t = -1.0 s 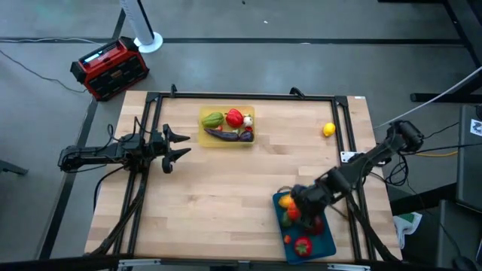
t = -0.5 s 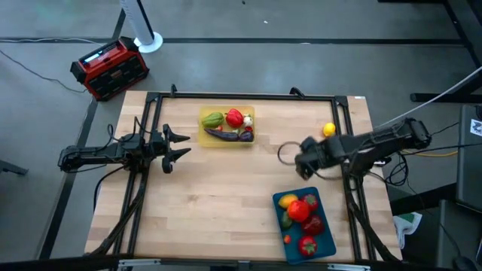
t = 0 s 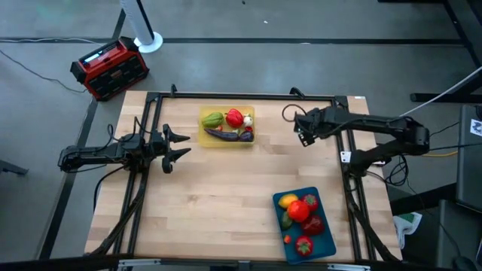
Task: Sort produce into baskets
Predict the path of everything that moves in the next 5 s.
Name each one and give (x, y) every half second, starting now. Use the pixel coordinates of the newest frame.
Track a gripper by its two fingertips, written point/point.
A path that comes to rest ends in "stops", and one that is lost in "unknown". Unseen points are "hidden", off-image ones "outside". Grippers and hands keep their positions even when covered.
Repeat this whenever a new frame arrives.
yellow lemon: hidden (329, 129) (329, 129) (329, 129) (328, 131) hidden (284, 142) (290, 187) (300, 219) (303, 228) (295, 234)
small red strawberry: (287, 239) (287, 239) (287, 239) (287, 239) (287, 239) (287, 239) (287, 239) (287, 239) (287, 239) (287, 239) (290, 249)
robot's right gripper: (311, 136)/(328, 128) (318, 131)/(335, 128) (320, 130)/(337, 130) (322, 131)/(333, 131) (323, 134)/(331, 134) (313, 130)/(320, 130) (283, 146)/(288, 144) (289, 199)/(289, 194) (303, 226)/(303, 219) (306, 234)/(307, 227) (306, 237)/(309, 228)

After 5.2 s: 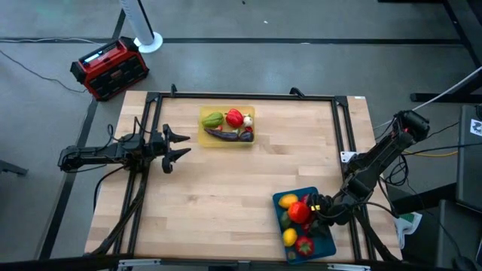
robot's right gripper: (306, 237)/(309, 228) (291, 227)/(292, 219) (268, 181)/(270, 174) (269, 153)/(269, 153) (280, 143)/(280, 143) (288, 144)/(288, 144) (298, 148)/(298, 148) (301, 147)/(301, 147) stops

